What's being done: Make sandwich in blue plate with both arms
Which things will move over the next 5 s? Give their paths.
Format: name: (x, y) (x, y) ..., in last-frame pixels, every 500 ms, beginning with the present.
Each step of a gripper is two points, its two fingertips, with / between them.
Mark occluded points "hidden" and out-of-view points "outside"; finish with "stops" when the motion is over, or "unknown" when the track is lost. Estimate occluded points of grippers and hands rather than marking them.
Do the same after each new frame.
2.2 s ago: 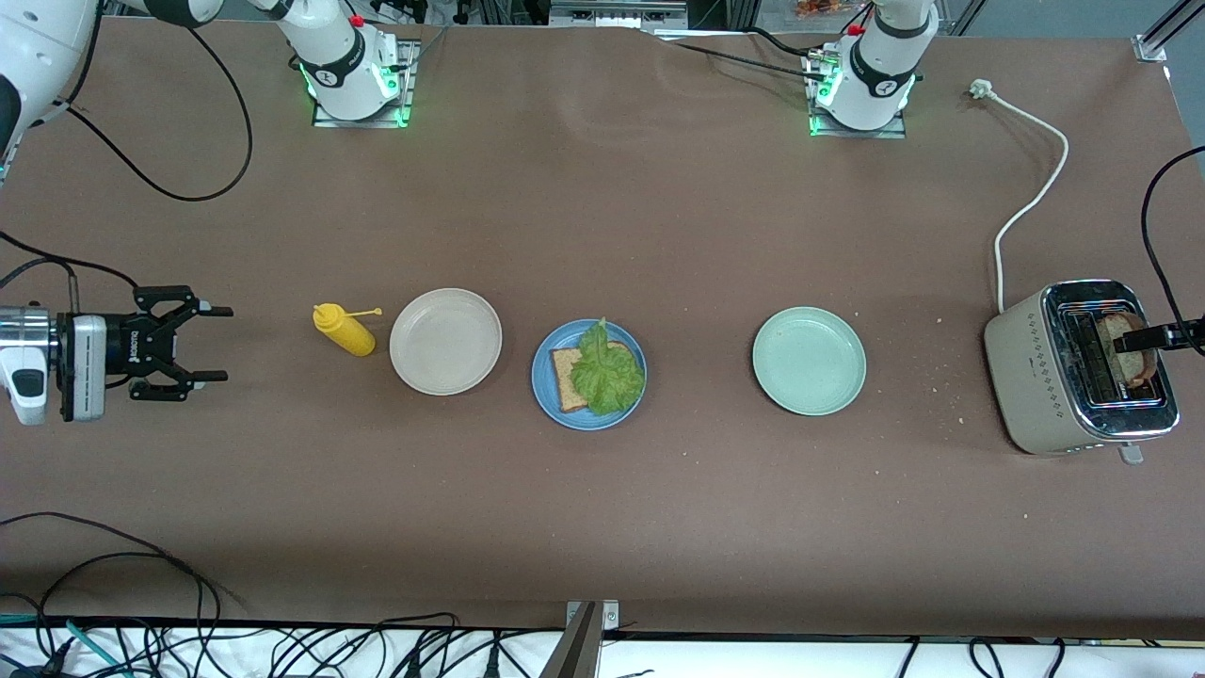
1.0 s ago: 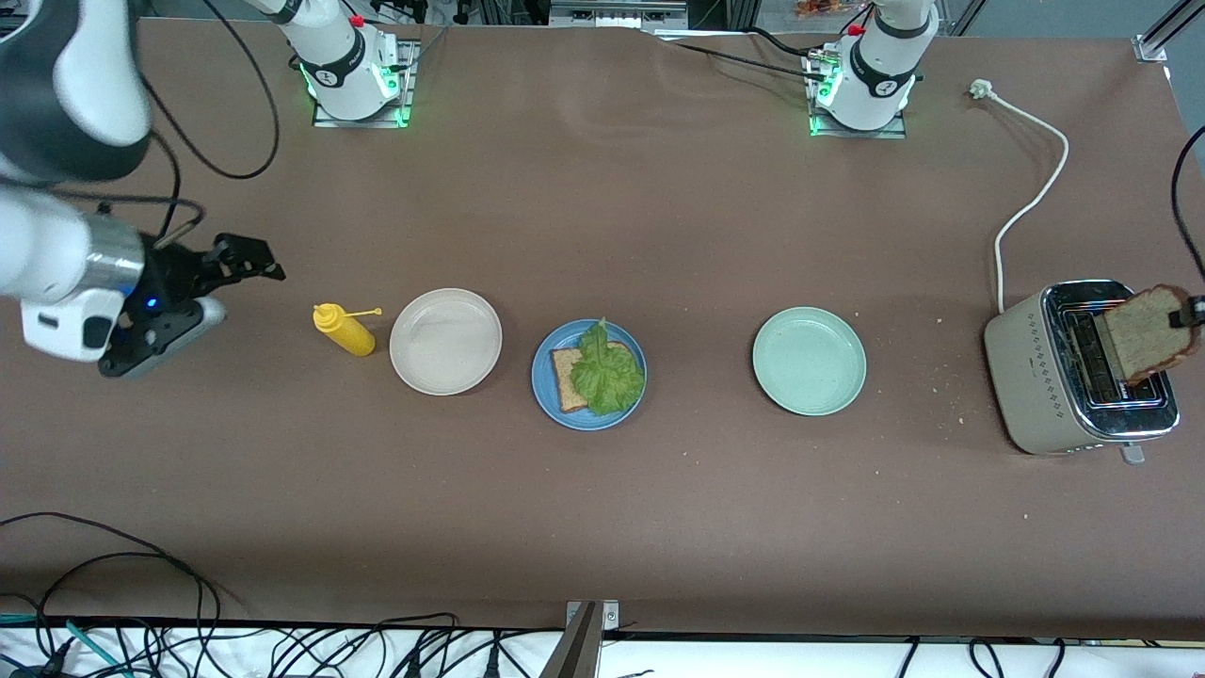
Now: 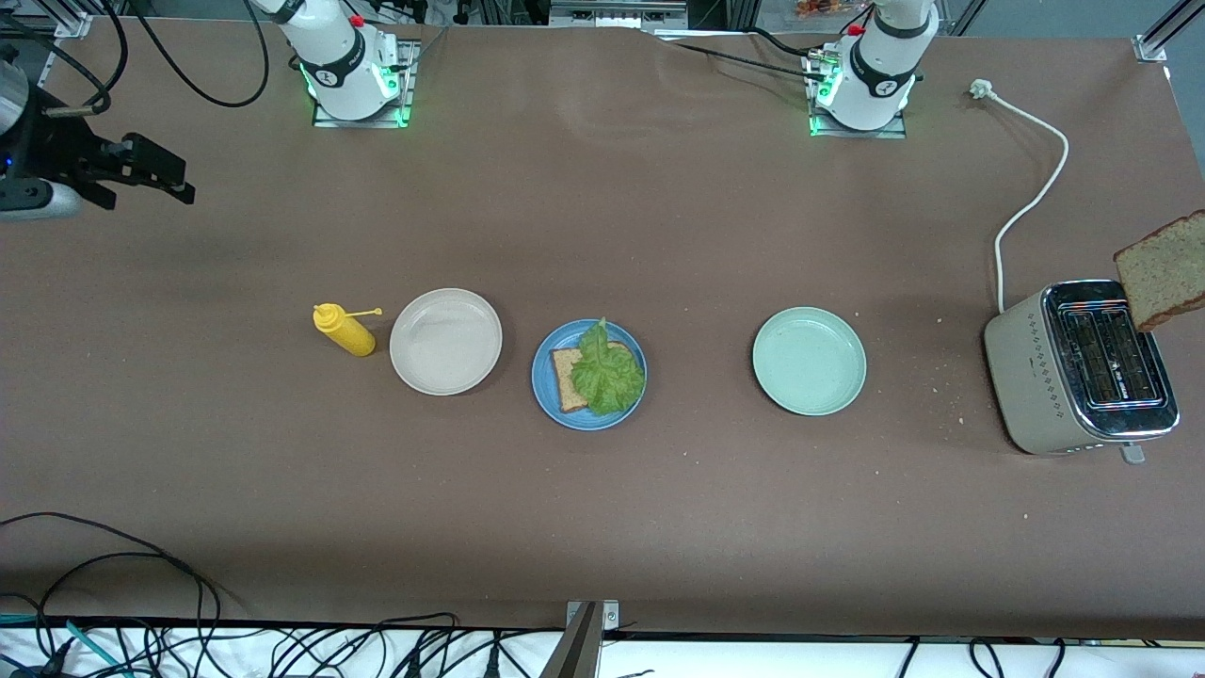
slice of toasted bread: (1167, 269) (1071, 288) (889, 307) (726, 314) (626, 333) (586, 355) (580, 368) (587, 375) stops
robot's left gripper: outside (1095, 270)/(1102, 272) (914, 287)/(919, 288) (749, 300)/(753, 301) (635, 318)/(638, 319) (596, 345)/(600, 346) (590, 354)/(594, 355) (610, 380)/(638, 381) (654, 413)/(694, 411) (852, 379)/(893, 379) (979, 225)/(1053, 228)

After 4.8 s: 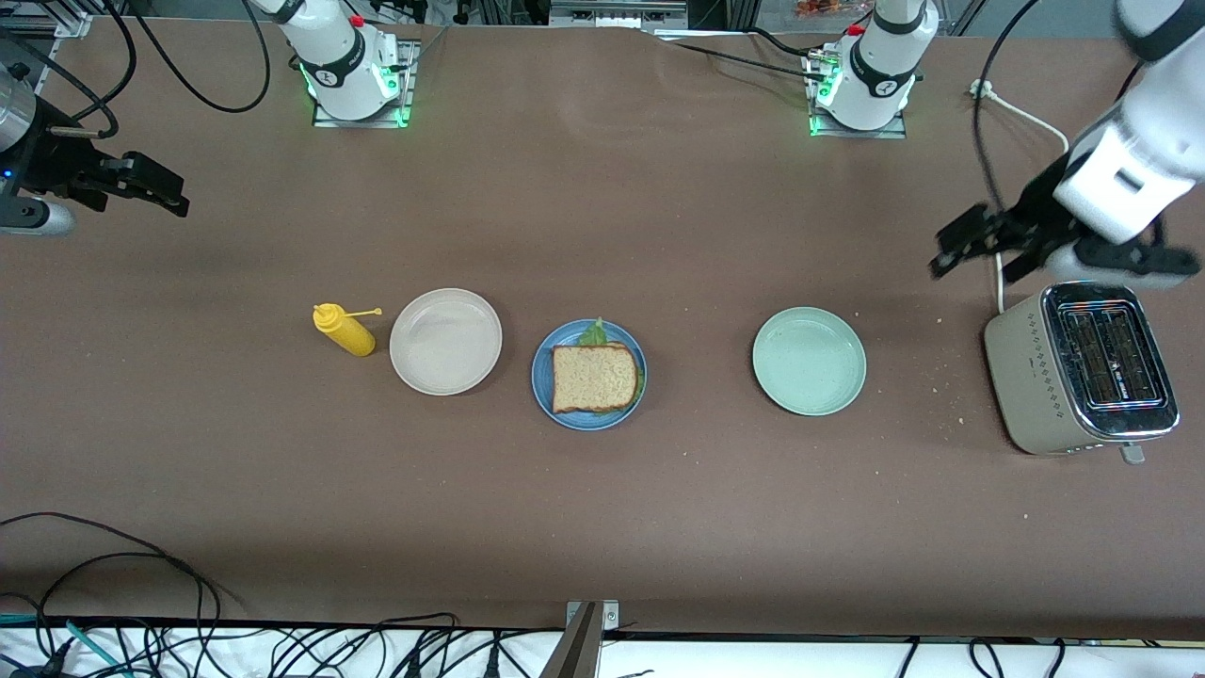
robot's left gripper: (935, 271)/(1001, 277) (1039, 176)/(1121, 170) (1058, 170)/(1141, 161) (1059, 165)/(1142, 156) (1054, 158)/(1136, 152) (1044, 156)/(1123, 152) stops

